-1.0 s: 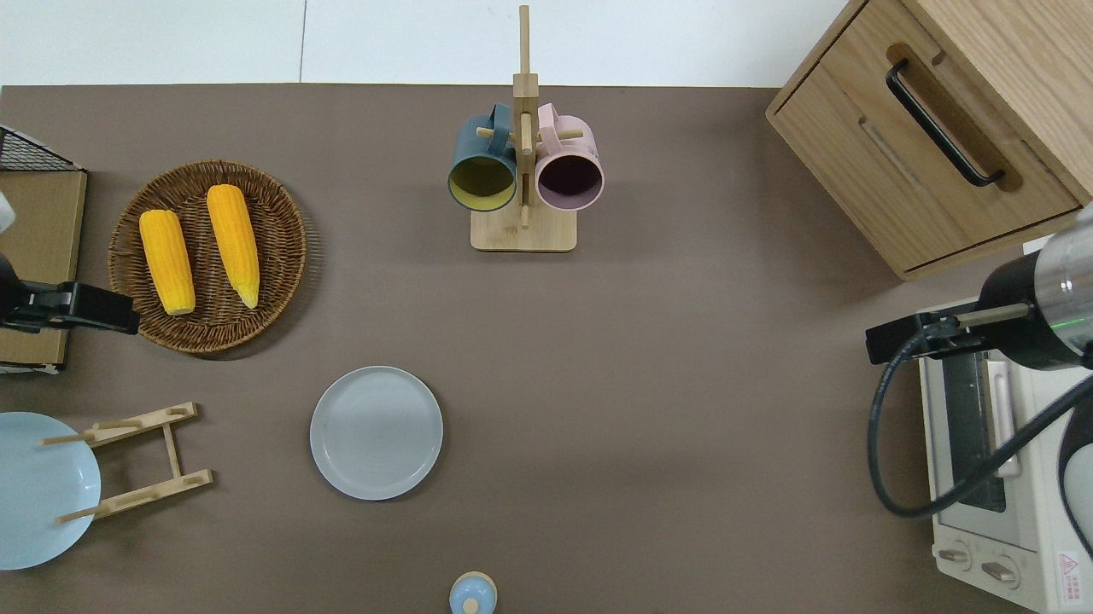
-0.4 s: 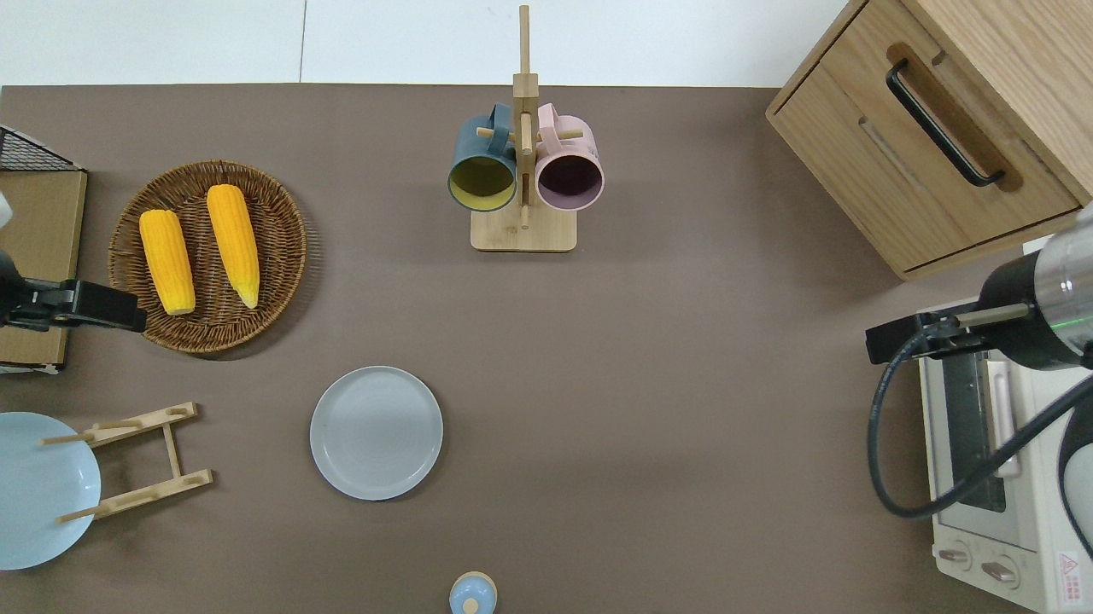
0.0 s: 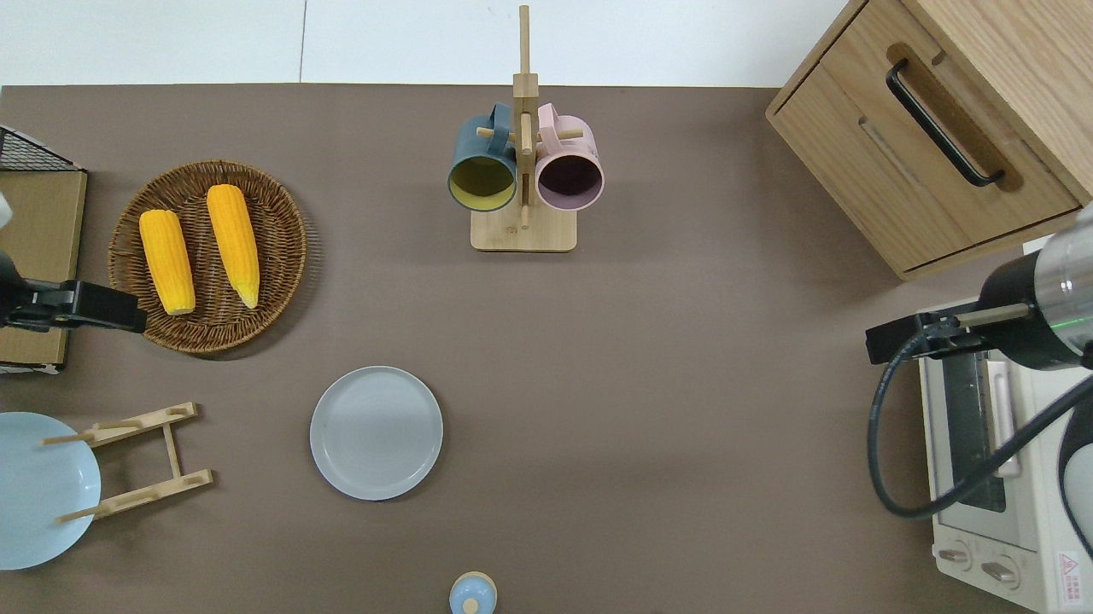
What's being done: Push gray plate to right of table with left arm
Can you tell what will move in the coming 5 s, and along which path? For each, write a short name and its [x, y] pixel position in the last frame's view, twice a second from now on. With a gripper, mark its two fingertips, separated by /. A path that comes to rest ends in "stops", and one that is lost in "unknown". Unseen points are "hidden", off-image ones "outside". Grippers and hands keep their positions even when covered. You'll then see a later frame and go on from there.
left gripper: [145, 310]/[142, 331] [149, 325]/[145, 343] [174, 333]/[171, 351] [239, 353]/[235, 372] [278, 381]/[274, 400] [315, 405]/[314, 422] [342, 415]/[342, 432] [348, 428]/[348, 445] stops

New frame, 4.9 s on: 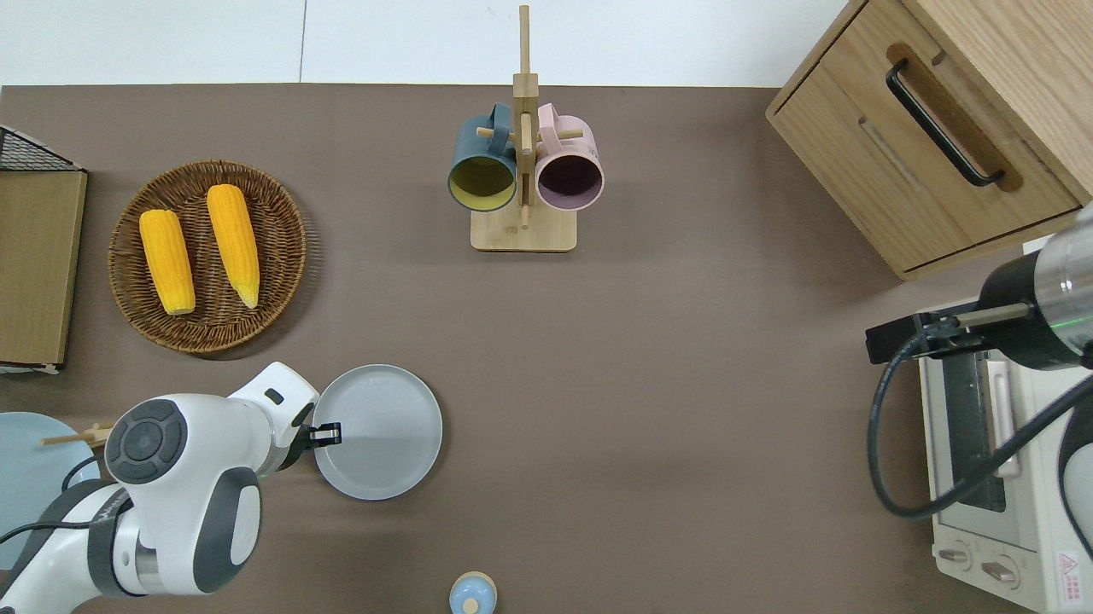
gray plate: [376, 433] [405, 427] [513, 410] [566, 408] [593, 407] [634, 406] stops
left gripper: [340, 425]/[340, 442] [369, 420]/[370, 439] [483, 407]/[487, 424] [539, 406]/[544, 422] [568, 407]/[574, 423] [612, 406]/[619, 421] [621, 402]/[627, 417] [610, 386]/[615, 403] [555, 371]/[560, 389] [459, 350]/[462, 370] [365, 333]/[365, 353]

